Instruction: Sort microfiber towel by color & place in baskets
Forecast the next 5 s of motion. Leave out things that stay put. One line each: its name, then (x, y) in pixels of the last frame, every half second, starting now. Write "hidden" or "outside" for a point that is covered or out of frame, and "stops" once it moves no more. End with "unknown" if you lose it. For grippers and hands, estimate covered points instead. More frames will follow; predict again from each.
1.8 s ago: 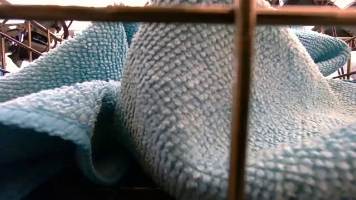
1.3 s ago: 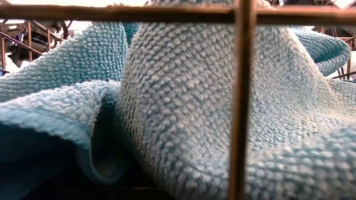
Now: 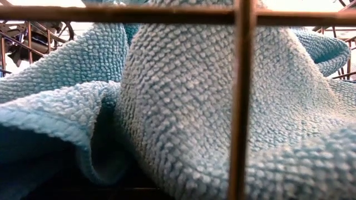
teal microfiber towel: (122, 14) hidden (131, 17) (120, 28) (110, 40) (106, 44) stops

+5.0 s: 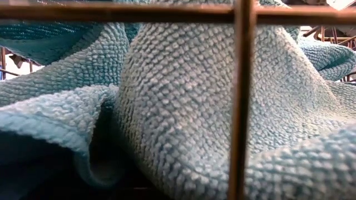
light blue microfiber towel: (75, 106) (75, 106) (75, 106) (75, 106) (75, 107) (70, 118) (63, 132) (61, 139) (58, 146) stops
teal microfiber towel: hidden hidden hidden hidden (145, 25) (145, 38) (144, 56) (143, 61) (142, 65) stops

